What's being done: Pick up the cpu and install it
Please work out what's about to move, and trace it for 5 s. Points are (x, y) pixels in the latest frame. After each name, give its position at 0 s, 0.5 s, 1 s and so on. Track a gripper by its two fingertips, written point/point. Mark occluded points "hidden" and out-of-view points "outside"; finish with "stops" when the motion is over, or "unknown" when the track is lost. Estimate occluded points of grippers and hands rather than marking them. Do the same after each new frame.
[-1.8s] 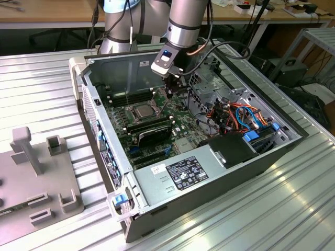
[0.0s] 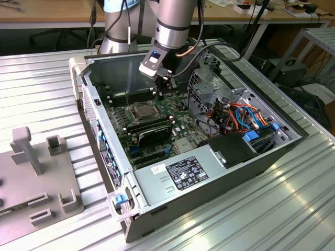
gripper: (160, 98)/(160, 98) (158, 99)/(158, 99) (152, 100)/(152, 100) (149, 101)/(148, 101) (146, 102)/(146, 102) (145, 102)/(145, 102) (145, 102)/(145, 102) (145, 103)/(145, 102) (140, 107)/(140, 107) (139, 108)/(139, 108) (138, 109)/(138, 109)

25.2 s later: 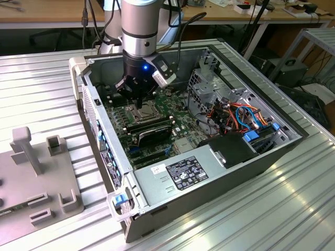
gripper: (139, 106)/(139, 106) (139, 106)/(139, 106) (140, 106)/(140, 106) (143, 105)/(143, 105) stops

